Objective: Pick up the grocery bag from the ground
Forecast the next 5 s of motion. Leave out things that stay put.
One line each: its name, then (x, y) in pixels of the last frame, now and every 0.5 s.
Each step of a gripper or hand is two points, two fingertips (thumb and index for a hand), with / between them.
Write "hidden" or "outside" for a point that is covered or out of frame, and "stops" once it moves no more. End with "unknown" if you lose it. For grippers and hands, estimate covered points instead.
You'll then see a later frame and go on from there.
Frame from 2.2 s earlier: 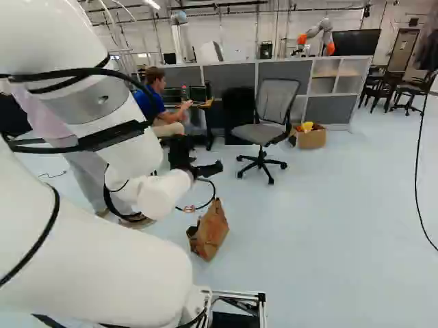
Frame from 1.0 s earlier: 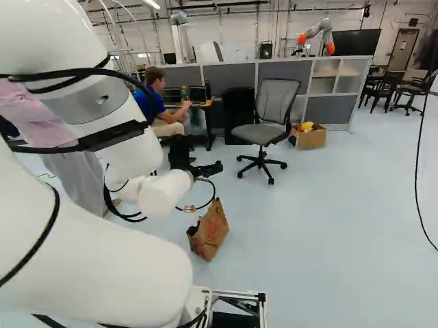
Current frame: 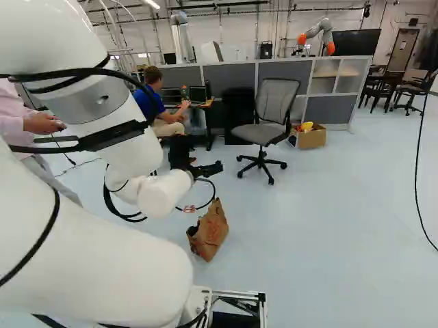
black robot gripper: (168, 167)/(221, 165) (167, 162)/(217, 161) (170, 157)/(214, 156) (176, 161)/(216, 160) (182, 164)/(218, 163) (186, 171)/(220, 170) (190, 179)/(221, 178) (194, 189)/(222, 188) (196, 198)/(222, 197) (199, 206)/(221, 205) (203, 210)/(218, 210)
human hand on the left: (59, 120)/(64, 128) (60, 124)/(62, 129) outside outside (41, 148)/(47, 154) (40, 150)/(48, 158) (39, 151)/(49, 161) stops
human hand on the right: (53, 116)/(58, 122) outside outside outside (31, 141)/(39, 146) (34, 142)/(40, 148) (35, 144)/(41, 151) stops

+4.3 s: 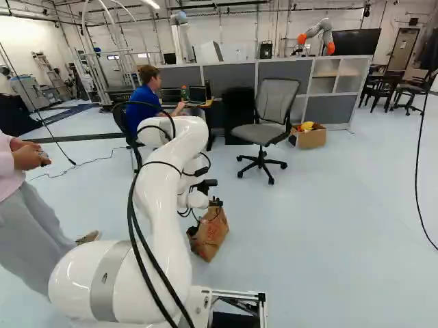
brown paper grocery bag: (209, 231) (209, 231) (209, 231) (209, 231) (209, 230) (207, 225) (206, 219) (204, 211) (204, 203) (203, 194) (201, 184)
black robot gripper: (198, 204)/(222, 203) (201, 208)/(219, 208) (205, 213)/(216, 213) (206, 212)/(214, 212) (207, 212)/(213, 212) (208, 206)/(212, 206) (206, 199)/(211, 199) (204, 191)/(209, 191) (202, 183)/(207, 183) (200, 174)/(205, 174) (198, 165)/(203, 165)

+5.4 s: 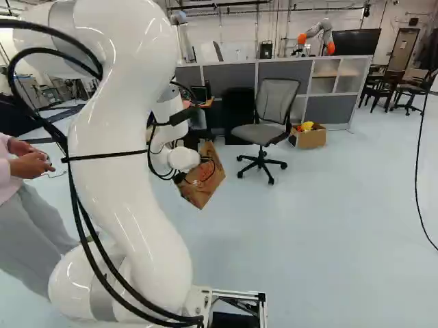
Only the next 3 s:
human hand on the left: (45, 156)/(55, 169) (43, 158)/(55, 169) (40, 160)/(52, 172) (32, 167)/(42, 179) (21, 175)/(31, 186) (31, 166)/(40, 174) (41, 157)/(50, 161)
human hand on the right: (38, 151)/(48, 157) (36, 152)/(47, 158) (34, 154)/(44, 160) (31, 157)/(40, 163) outside outside (36, 146)/(47, 150)

